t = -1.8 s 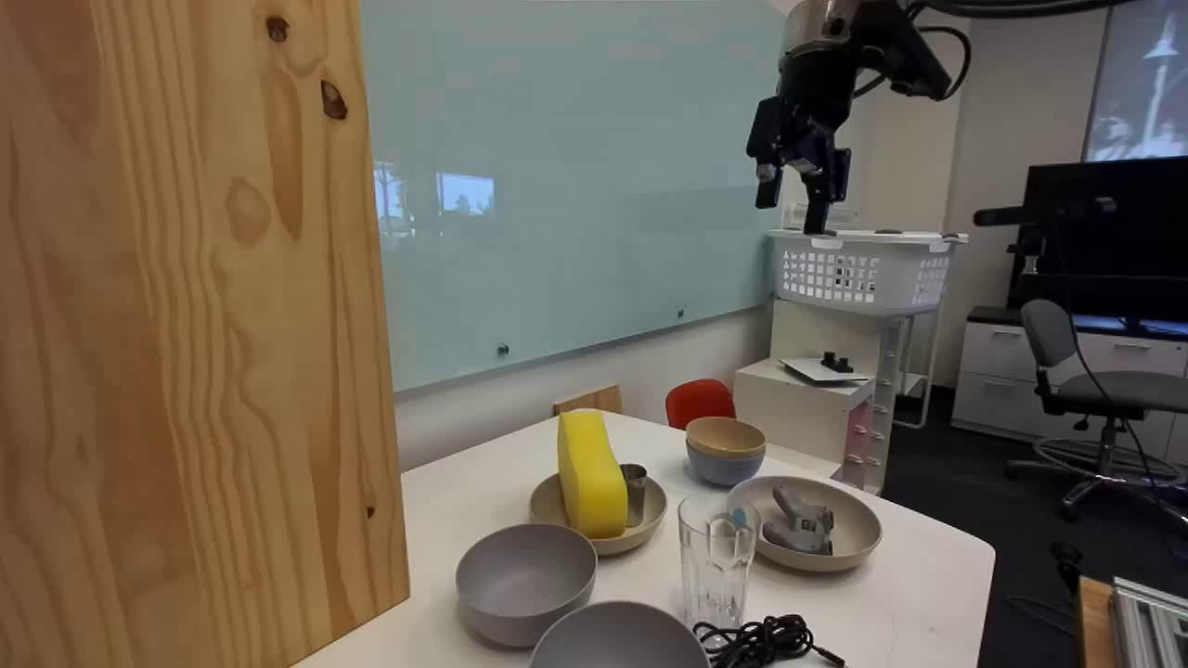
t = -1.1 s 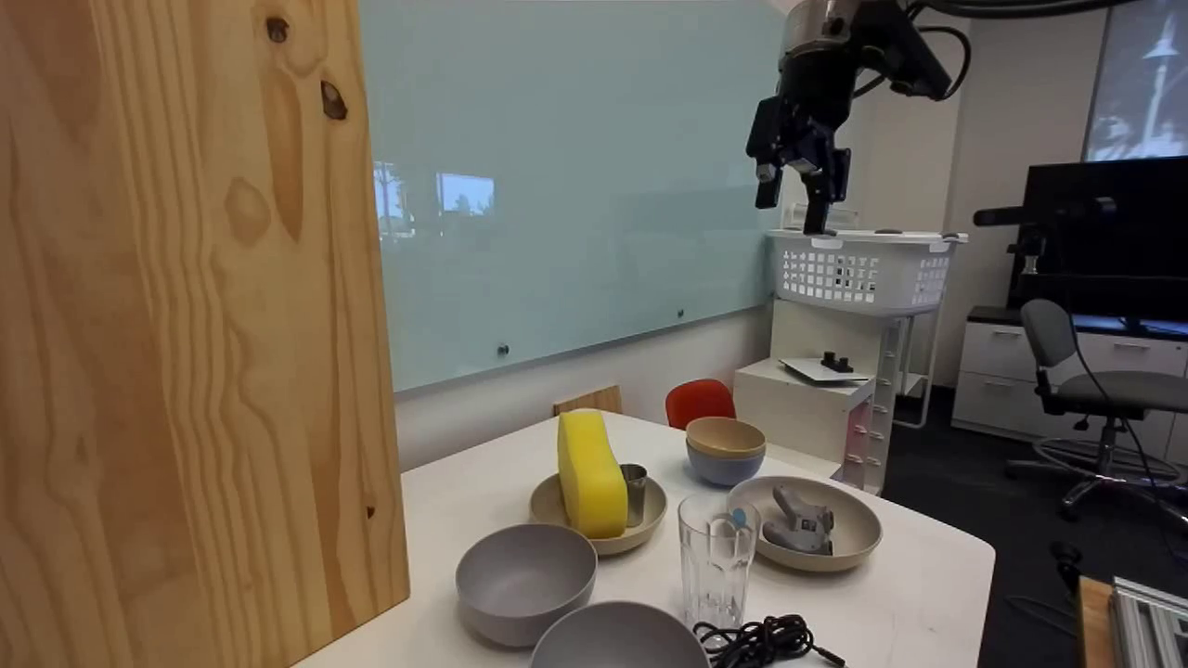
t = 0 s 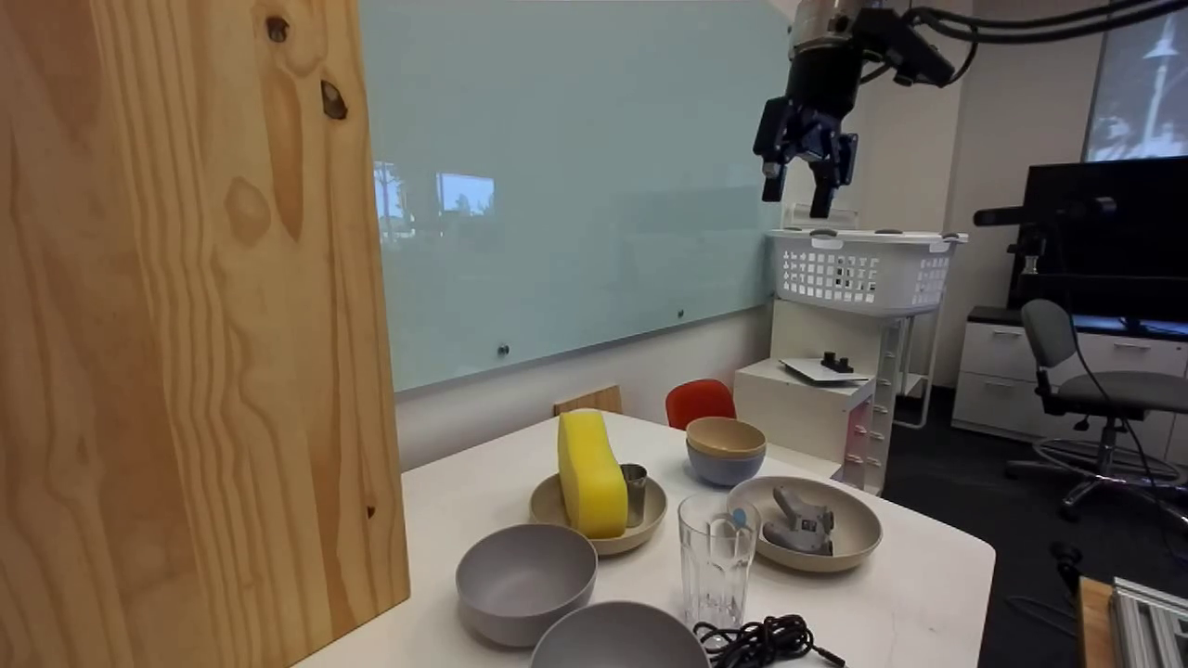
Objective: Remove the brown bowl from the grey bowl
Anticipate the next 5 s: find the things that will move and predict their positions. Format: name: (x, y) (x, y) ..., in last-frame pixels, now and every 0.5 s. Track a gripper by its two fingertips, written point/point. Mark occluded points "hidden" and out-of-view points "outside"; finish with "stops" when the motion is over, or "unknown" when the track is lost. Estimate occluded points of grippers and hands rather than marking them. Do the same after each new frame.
gripper: (816, 217)/(772, 202) (854, 225)/(815, 217) (855, 244)/(821, 243) (826, 281)/(796, 284) (776, 297)/(748, 302) (784, 322)/(767, 330) (791, 322)/(778, 329) (769, 325)/(768, 339) (757, 348)/(762, 362) (770, 369)/(778, 384) (771, 369)/(780, 384)

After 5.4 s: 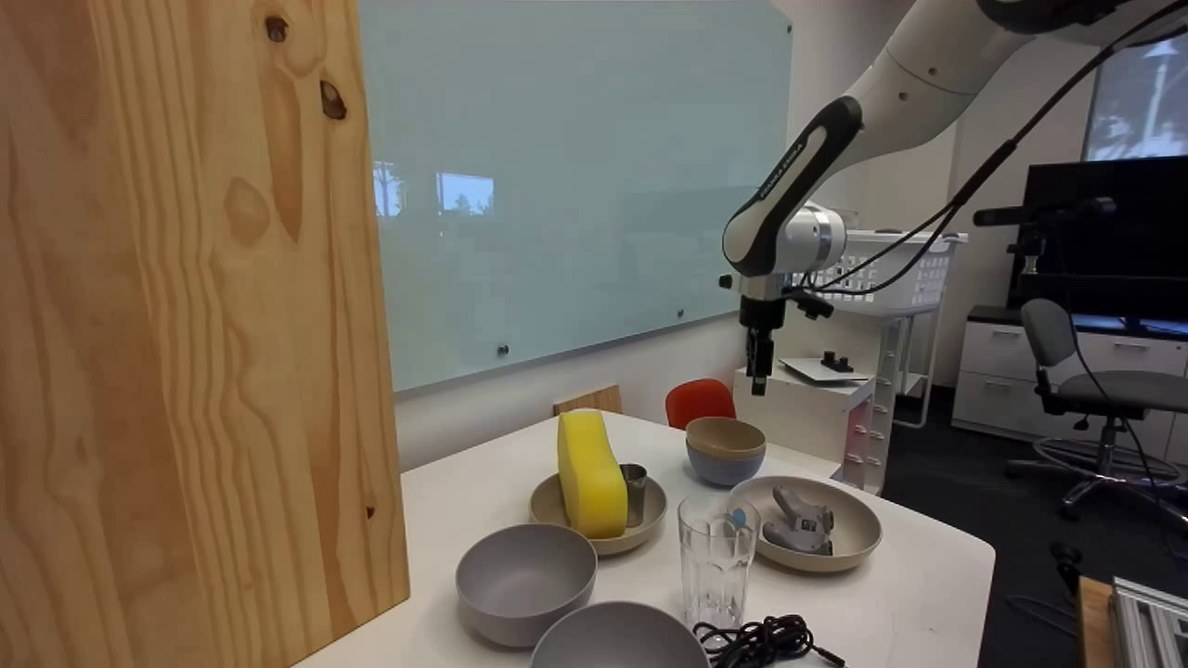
gripper: (754, 375)/(760, 393) (728, 403)/(734, 421) (702, 417)/(708, 433) (707, 416)/(704, 429) (712, 425)/(707, 435) (720, 433)/(715, 443) (730, 441)/(725, 449) (737, 449)/(735, 452) (738, 449)/(738, 450) (738, 443)/(737, 444) (732, 426)/(731, 427)

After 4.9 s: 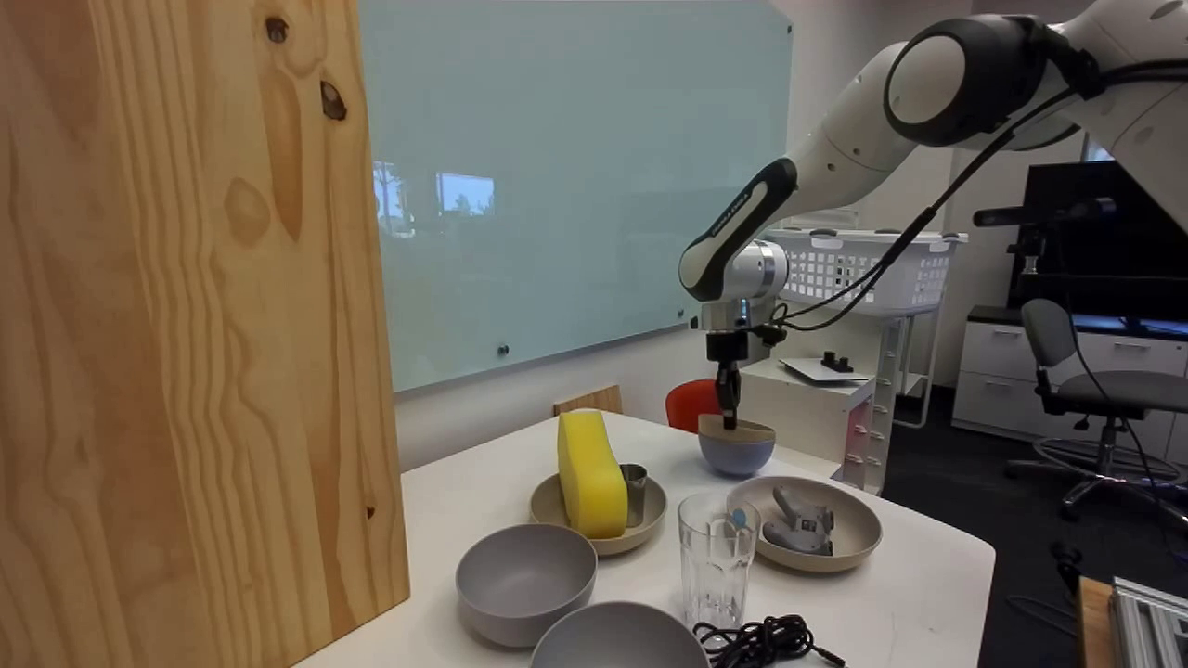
brown bowl: (735, 436) (727, 425) (719, 413) (703, 407) (685, 401) (676, 422) (670, 432) (665, 442) (659, 449) stops
gripper: (733, 429)/(732, 429) (727, 410)/(726, 411) (722, 401)/(722, 401) (693, 373)/(692, 374) (686, 385)/(686, 386) (685, 407)/(685, 408) (698, 427)/(700, 428) (700, 438)/(702, 439) (674, 437)/(676, 438) (673, 445)/(677, 448) (669, 433)/(685, 445)

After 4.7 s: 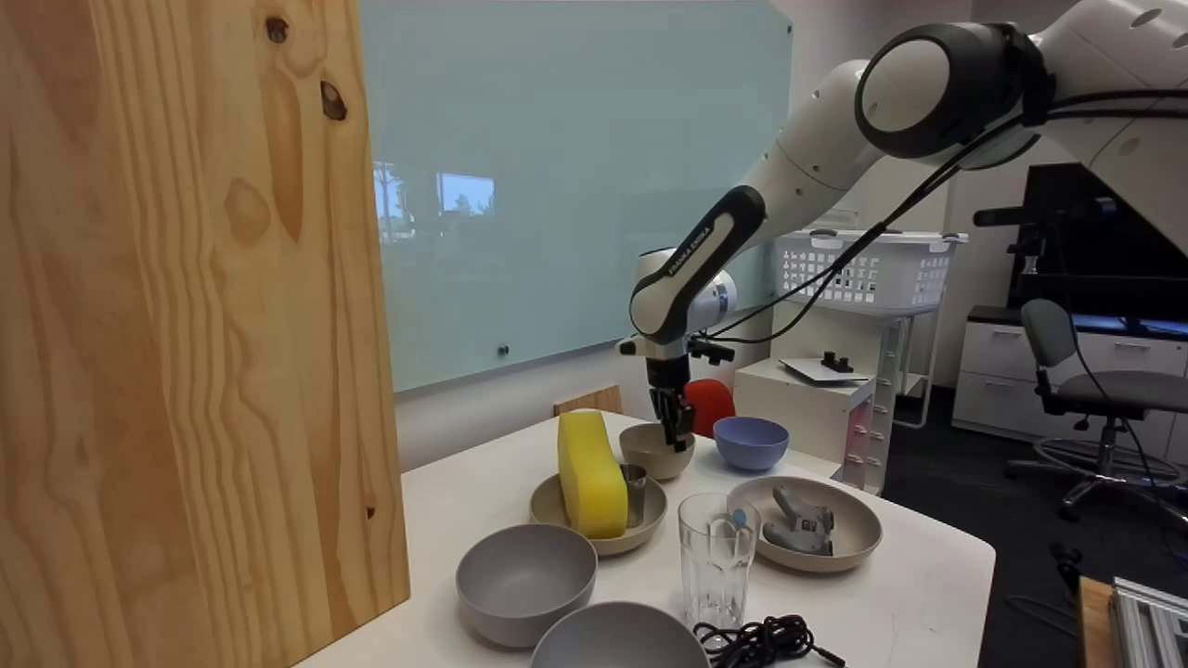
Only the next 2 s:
gripper: (673, 443)/(681, 450) (664, 416)/(684, 432) (677, 355)/(691, 372) (700, 340)/(698, 357) (684, 364)/(667, 381)

